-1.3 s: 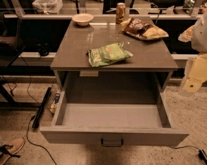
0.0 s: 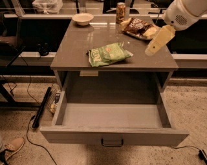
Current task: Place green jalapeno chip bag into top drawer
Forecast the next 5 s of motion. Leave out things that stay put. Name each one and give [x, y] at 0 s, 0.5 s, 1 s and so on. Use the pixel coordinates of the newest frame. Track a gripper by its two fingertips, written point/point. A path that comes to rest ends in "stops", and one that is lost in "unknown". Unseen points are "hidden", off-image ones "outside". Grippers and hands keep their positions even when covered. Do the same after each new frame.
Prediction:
green jalapeno chip bag: [108, 55] [108, 55] [108, 55] [108, 55] [108, 55] [109, 54] [116, 53] [123, 54] [126, 54] [125, 72] [120, 94]
robot gripper: [148, 54]/[149, 49] [133, 55]/[134, 49] [124, 60]/[125, 52] [118, 63]/[117, 53] [114, 64]/[113, 53] [116, 60]/[115, 55] [125, 53]/[124, 51] [133, 53]/[133, 51] [137, 53]/[136, 51] [135, 71]/[135, 68] [129, 93]/[129, 91]

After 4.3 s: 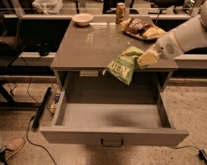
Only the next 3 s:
green jalapeno chip bag: [126, 64] [121, 87] [111, 96] [101, 97] [94, 96] [92, 99] [95, 106]
robot gripper: [137, 63]/[136, 61] [131, 85]/[131, 83] [121, 95]/[120, 93] [110, 97]/[109, 95] [103, 96]/[102, 94] [98, 98]/[98, 94] [97, 102]/[99, 93]

